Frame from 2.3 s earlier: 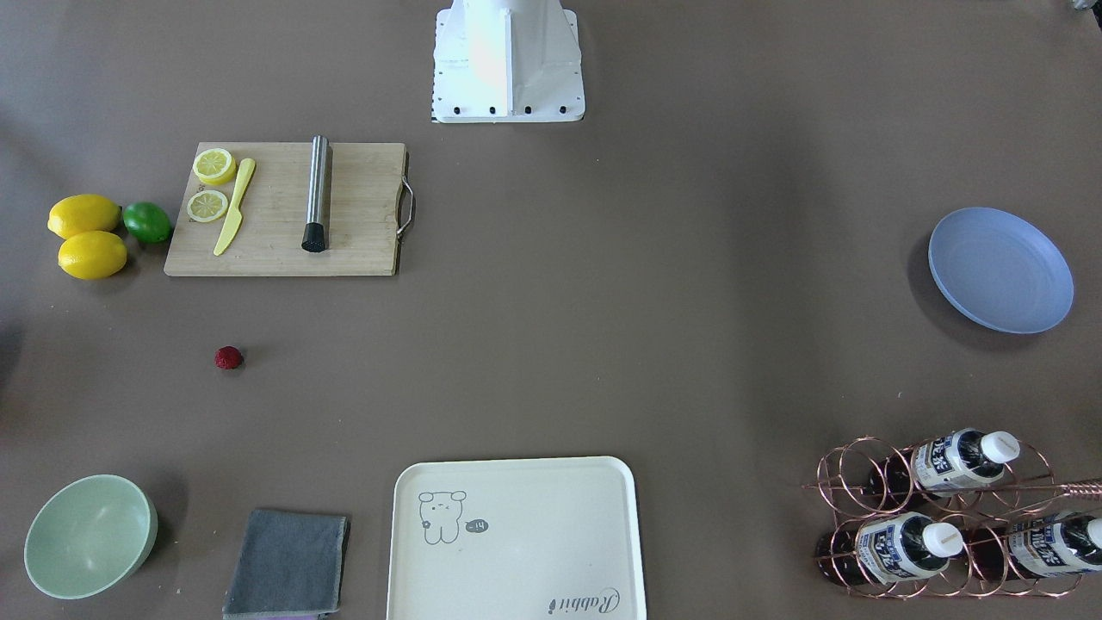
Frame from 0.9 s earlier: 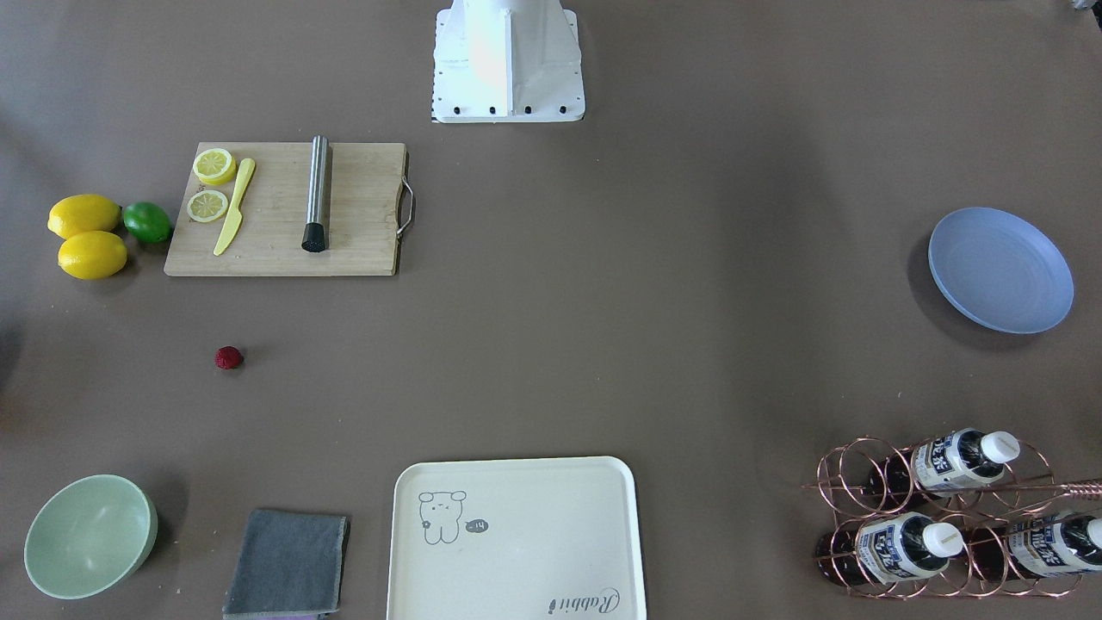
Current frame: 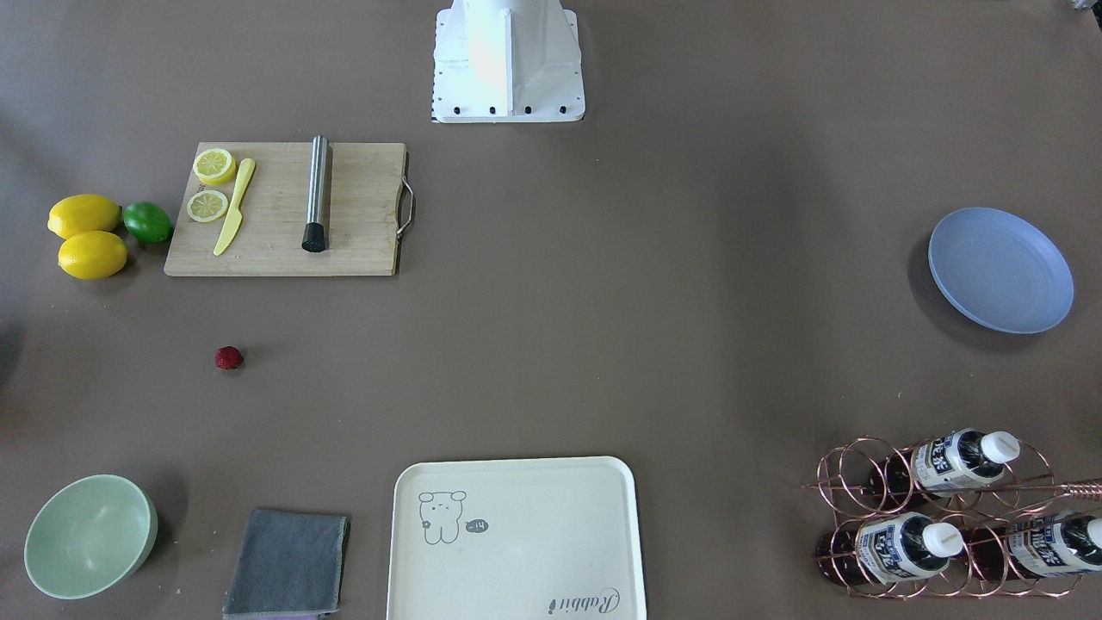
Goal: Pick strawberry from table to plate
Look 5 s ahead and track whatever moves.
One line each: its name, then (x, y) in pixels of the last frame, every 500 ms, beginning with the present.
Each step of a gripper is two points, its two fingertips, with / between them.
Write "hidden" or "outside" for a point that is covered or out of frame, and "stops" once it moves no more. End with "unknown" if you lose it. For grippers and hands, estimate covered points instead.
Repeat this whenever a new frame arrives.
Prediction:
blue plate: (1000, 270) (1000, 270) (1000, 270) (1000, 270) (1000, 270) (998, 269) (987, 263) (976, 257) (933, 266) (819, 279) (655, 301)
robot's left gripper: outside outside outside outside/(1096, 254) outside/(1068, 252) (1093, 272)/(1049, 256) (1076, 279)/(1039, 265) (1042, 277)/(1038, 275) (1020, 281)/(1017, 279) (901, 280)/(899, 279) (715, 299)/(713, 298)

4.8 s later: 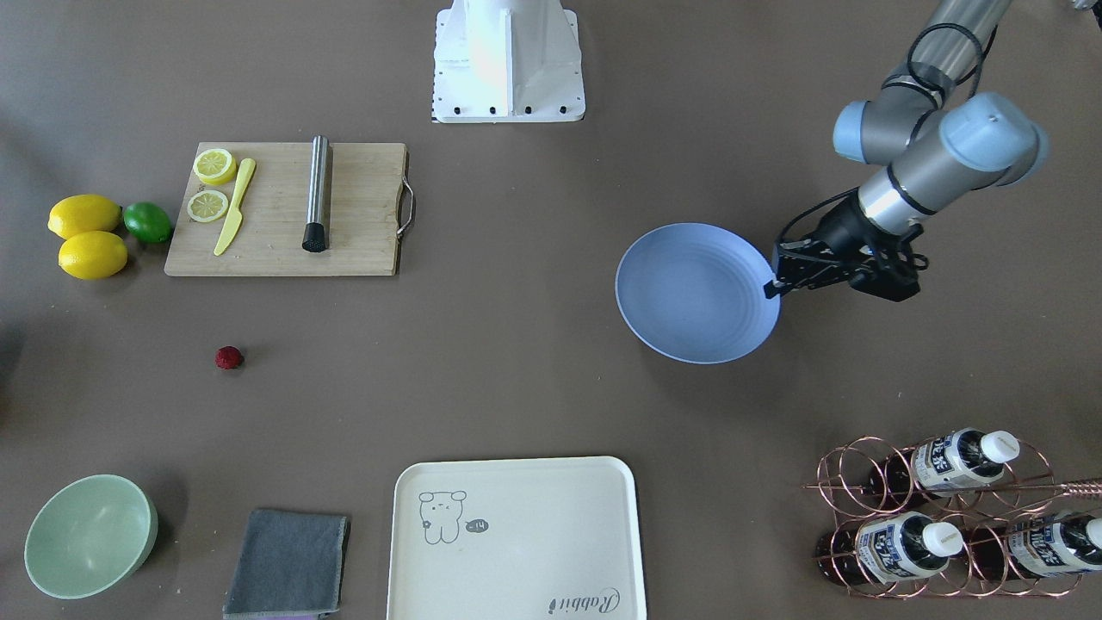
blue plate: (697, 293) (575, 317) (539, 319) (517, 317) stops
robot's left gripper: (770, 294)/(768, 293) (642, 315)/(640, 314) (594, 313)/(591, 313) (609, 311)/(584, 305) (702, 300)/(647, 287) (839, 302)/(782, 285) (973, 289)/(913, 269) (989, 284)/(929, 263) stops
robot's right gripper: outside outside outside outside outside (137, 339)/(64, 345) (212, 337)/(146, 338) (245, 361)/(186, 362) (248, 373)/(194, 375) (248, 373)/(196, 374) (250, 370)/(204, 370)

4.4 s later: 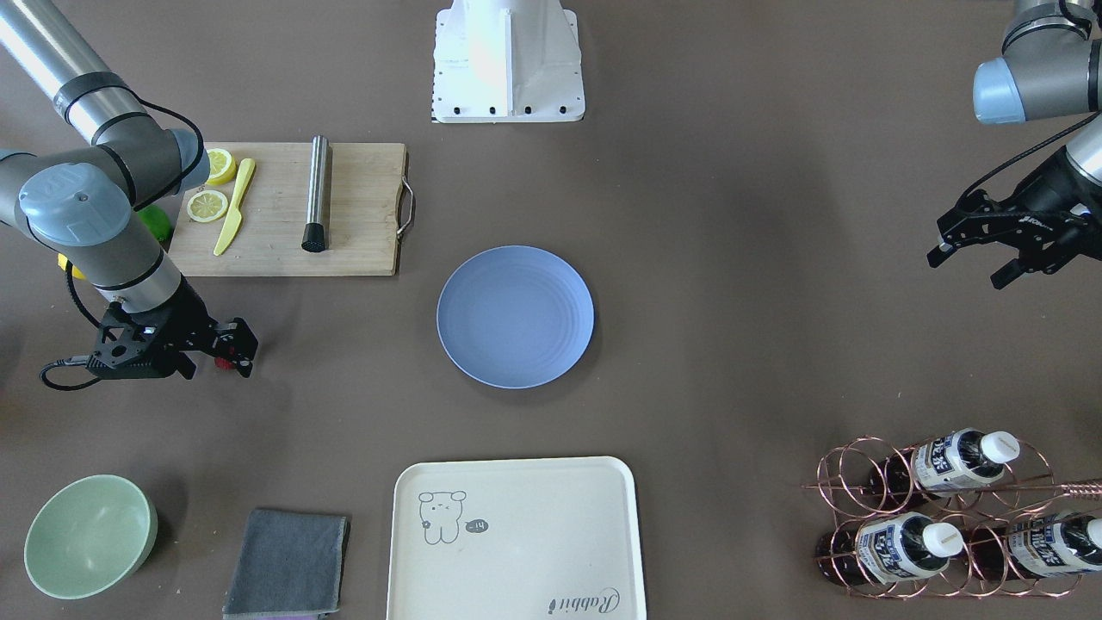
red strawberry: (227, 358) (227, 358) (227, 358) (228, 358) (230, 358) (263, 347) (335, 321) (407, 296) (463, 284) (490, 298) (515, 312)
robot's left gripper: (991, 284)/(931, 263) (990, 284)/(930, 264) (989, 285)/(929, 264) (989, 285)/(929, 264) (988, 285)/(929, 264) (988, 285)/(928, 264) (1003, 283)/(943, 263) outside/(1040, 258) outside/(1097, 239) outside/(1095, 230) outside/(1096, 226)
robot's right gripper: (247, 373)/(195, 374) (250, 371)/(203, 371) (245, 358)/(204, 358) (251, 356)/(220, 357) (252, 356)/(224, 357) (254, 353)/(233, 354) (321, 341)/(300, 340) (427, 308)/(407, 305) (490, 280)/(470, 278) (522, 292)/(502, 290) (529, 315)/(509, 312)

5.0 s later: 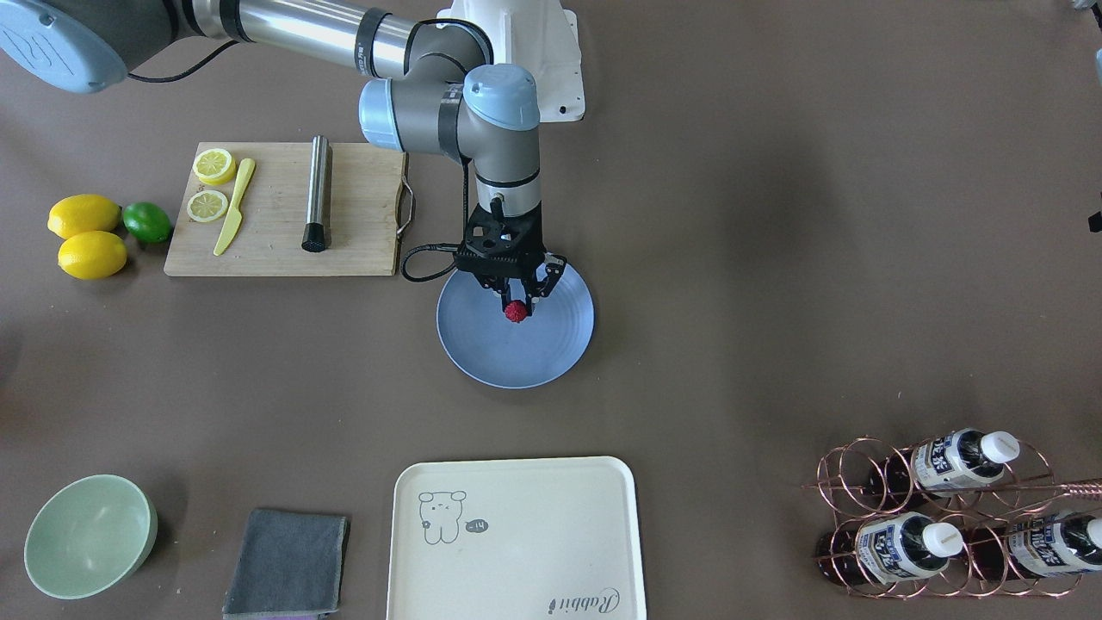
robot's right gripper: (529, 314)/(509, 311) (529, 323)/(510, 320) (540, 323)/(497, 317) (532, 332)/(471, 321) (419, 360)/(351, 349) (201, 354)/(123, 352) outside outside outside stops

